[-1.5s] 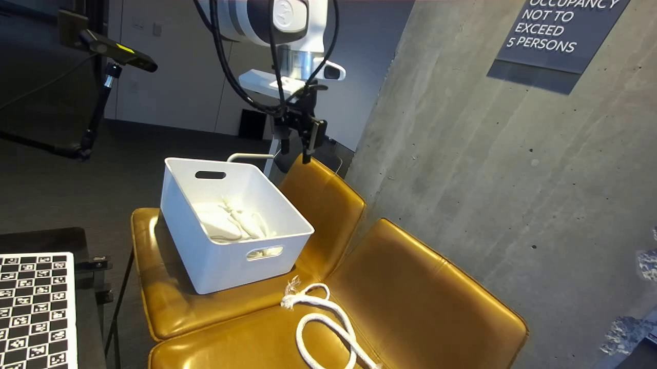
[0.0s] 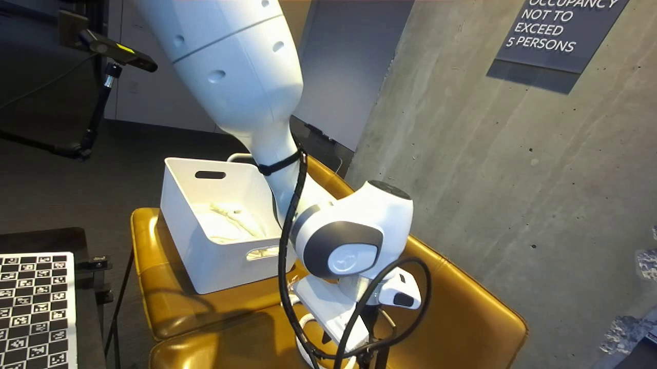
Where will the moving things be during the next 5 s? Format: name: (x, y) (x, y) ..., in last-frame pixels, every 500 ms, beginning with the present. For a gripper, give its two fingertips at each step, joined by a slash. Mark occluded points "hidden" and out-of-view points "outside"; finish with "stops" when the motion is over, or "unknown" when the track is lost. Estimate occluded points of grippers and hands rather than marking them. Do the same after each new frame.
thick white rope: (331, 336) (331, 336) (331, 336) (331, 336) (328, 340) (327, 345) (350, 328) (347, 252) (325, 164) (258, 121) (230, 138)
gripper: outside/(328, 344) outside/(341, 351) outside/(330, 341) outside/(320, 368) outside outside (373, 320)/(371, 318) (373, 213)/(371, 211) (338, 127)/(336, 126) (276, 80)/(274, 80) (245, 94)/(243, 93)

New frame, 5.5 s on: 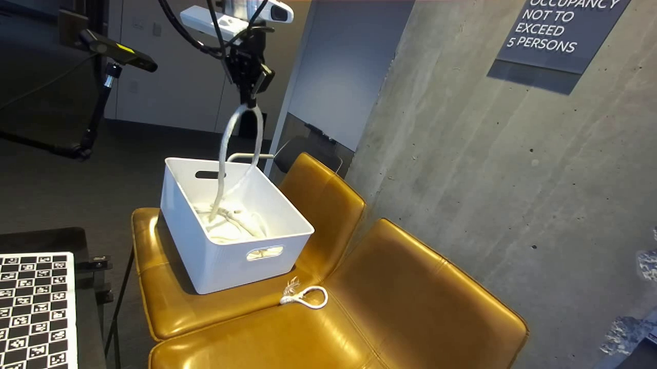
thick white rope: (236, 159) (230, 221) stops
thin white frayed rope: (305, 295) (305, 295) (305, 295) (305, 295) (305, 295) (305, 295) (305, 295) (305, 295) (310, 297) (320, 272) (330, 219)
gripper: (252, 107)/(246, 105) (279, 132)/(257, 122) (306, 195)/(274, 177) (325, 266)/(293, 241) (323, 301)/(295, 276) (323, 302)/(297, 280) (317, 309)/(292, 287) (304, 316)/(287, 300) (301, 306)/(297, 303) (306, 282)/(305, 282) (335, 203)/(333, 202)

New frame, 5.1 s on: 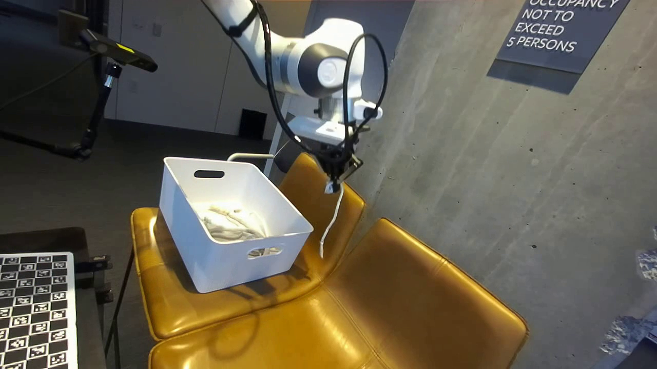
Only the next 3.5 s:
thin white frayed rope: (332, 211) (310, 148) (277, 153) (246, 167) (234, 202) (228, 220) stops
gripper: (336, 191)/(335, 191) (315, 127)/(314, 127) (274, 134)/(273, 134) (248, 140)/(247, 139) (246, 147)/(234, 141) (253, 148)/(228, 136) stops

